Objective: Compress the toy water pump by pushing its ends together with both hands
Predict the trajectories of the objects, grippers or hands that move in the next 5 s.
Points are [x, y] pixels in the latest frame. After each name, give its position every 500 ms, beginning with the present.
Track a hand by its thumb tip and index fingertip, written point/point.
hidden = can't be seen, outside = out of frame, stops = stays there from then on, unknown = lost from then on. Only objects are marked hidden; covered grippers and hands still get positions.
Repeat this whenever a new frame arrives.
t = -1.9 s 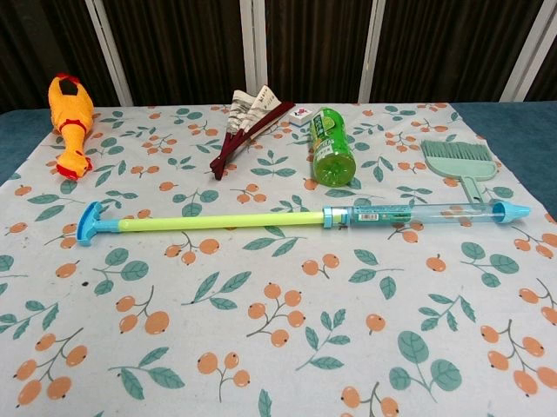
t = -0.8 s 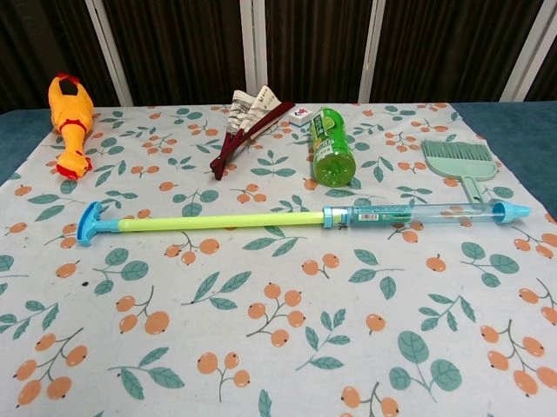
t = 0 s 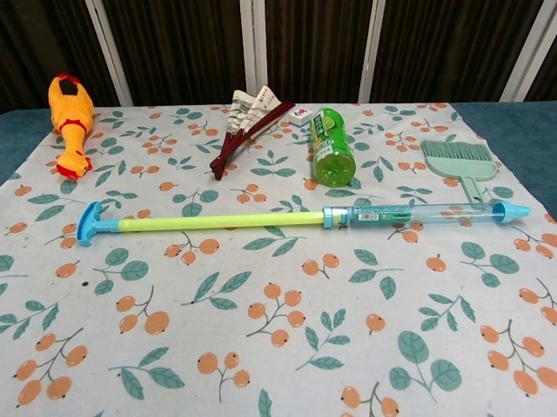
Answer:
blue and green toy water pump: [305, 218] [305, 218] [305, 218] [305, 218] [305, 218] [305, 218] [305, 222] [300, 229] [293, 229] stops
left robot hand: outside [123, 214]/[144, 177] [120, 214]/[134, 185] [113, 221]/[123, 199] [116, 232]/[124, 213] [118, 238]/[125, 220] [117, 240]/[123, 224] [104, 245]/[110, 229] [89, 231]/[95, 216] [83, 222]/[91, 207] [86, 221]/[94, 205]
right robot hand: outside outside outside outside outside outside outside outside outside [554, 237]/[525, 155] [507, 254]/[480, 189]

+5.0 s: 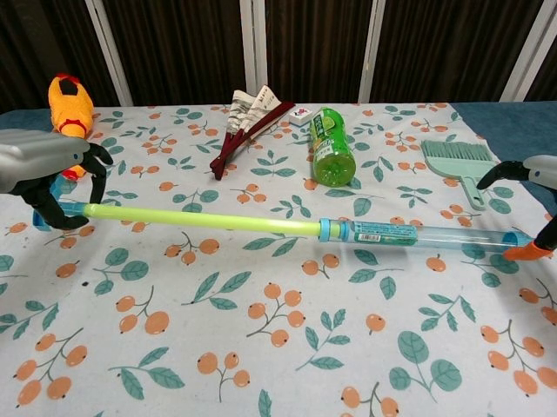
blue and green toy water pump: [293, 228] [298, 229] [298, 228] [298, 229] [297, 231] [296, 227] [299, 223] [307, 219] [309, 209] [303, 211] [307, 213]
left robot hand: [86, 221]/[94, 205] [91, 222]/[99, 206] [91, 219]/[98, 204] [91, 220]/[98, 205] [90, 222]/[97, 208] [89, 221]/[96, 206] [94, 221]/[102, 206] [111, 223]/[118, 208] [127, 217]/[135, 202] [137, 215]/[143, 199] [159, 220]/[165, 203]
right robot hand: [507, 254]/[480, 187] [512, 256]/[493, 215] [520, 266]/[502, 225] [513, 262]/[502, 233] [517, 262]/[507, 241] [519, 255]/[510, 235] [516, 248]/[508, 229] [507, 239]/[497, 221] [479, 228]/[470, 212] [453, 233]/[445, 216] [436, 233]/[427, 215]

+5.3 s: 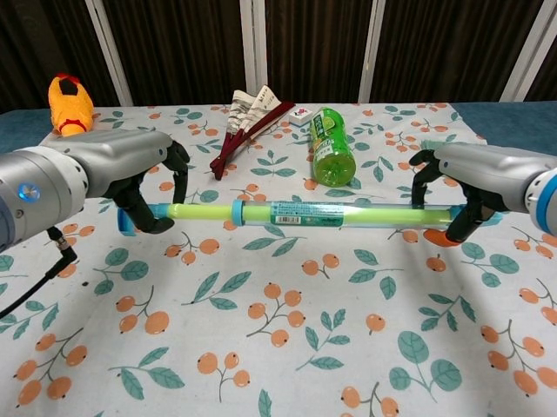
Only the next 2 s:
blue and green toy water pump: [310, 215] [320, 219] [326, 233] [320, 256] [319, 255]
left robot hand: [171, 222]/[178, 205] [184, 229]/[192, 209] [176, 234]/[194, 196] [127, 223]/[162, 145] outside
right robot hand: [426, 234]/[418, 215] [422, 236]/[414, 214] [430, 236]/[408, 197] [468, 227]/[440, 157] outside

